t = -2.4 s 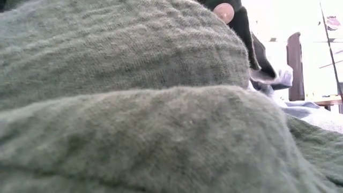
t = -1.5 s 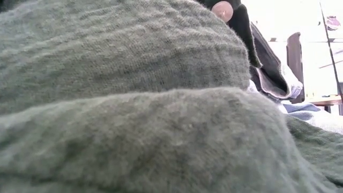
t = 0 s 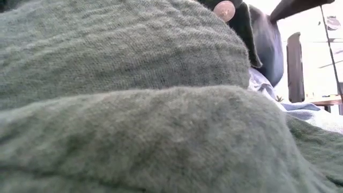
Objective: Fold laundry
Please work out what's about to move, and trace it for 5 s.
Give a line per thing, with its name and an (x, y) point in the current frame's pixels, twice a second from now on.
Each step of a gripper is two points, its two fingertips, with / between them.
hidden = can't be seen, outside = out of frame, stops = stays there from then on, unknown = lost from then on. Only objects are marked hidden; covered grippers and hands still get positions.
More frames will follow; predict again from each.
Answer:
light blue jeans: (257, 80) (259, 78) (260, 78) (257, 80) (259, 80) (257, 70) (275, 61) (286, 58) (285, 56) (284, 54) (284, 40)
green button-up shirt: (150, 102) (150, 102) (150, 102) (150, 102) (150, 102) (150, 102) (150, 102) (150, 102) (150, 102) (150, 102) (144, 88)
robot's left gripper: (244, 59)/(245, 57) (265, 6)/(267, 3) (264, 2)/outside outside outside outside outside outside outside outside outside
robot's right gripper: (262, 19)/(262, 19) (265, 18)/(265, 18) (283, 21)/(268, 25) (255, 22)/(245, 27) (249, 22)/(248, 22) outside outside outside outside outside outside

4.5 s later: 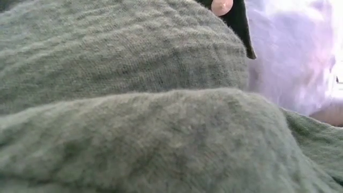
light blue jeans: (284, 54) (284, 40) (279, 46) (270, 47) (263, 47) (259, 39) (236, 23) (249, 32) (263, 40) (247, 36) (288, 44)
green button-up shirt: (150, 102) (144, 88) (150, 99) (148, 100) (146, 100) (146, 98) (145, 94) (146, 95) (146, 95) (147, 97) (147, 98)

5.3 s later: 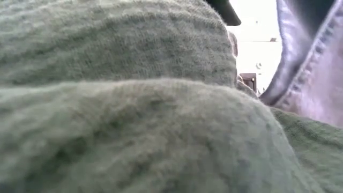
light blue jeans: (314, 54) (327, 56) (307, 59) (299, 59) (287, 57) (260, 54) (229, 52) (219, 51) (229, 49) (237, 48) (251, 50)

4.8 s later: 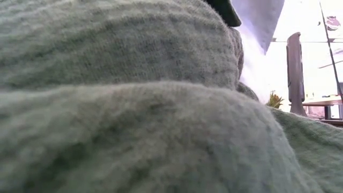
light blue jeans: (241, 48) (265, 52) (288, 55) (297, 56) (294, 56) (295, 56) (297, 56) (297, 56) (297, 56) (286, 56) (271, 56)

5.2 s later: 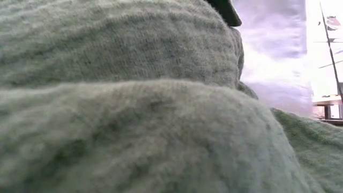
light blue jeans: (265, 56) (241, 56) (239, 59) (215, 59) hidden hidden hidden hidden (212, 48) (214, 47) (217, 46)

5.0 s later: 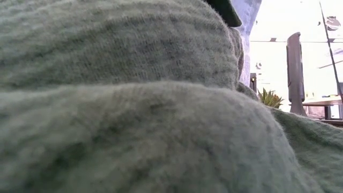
light blue jeans: (217, 46) (225, 46) (222, 46) (224, 46) (227, 46) (230, 46) (246, 49) (252, 53) (246, 59) (244, 60) (252, 54)

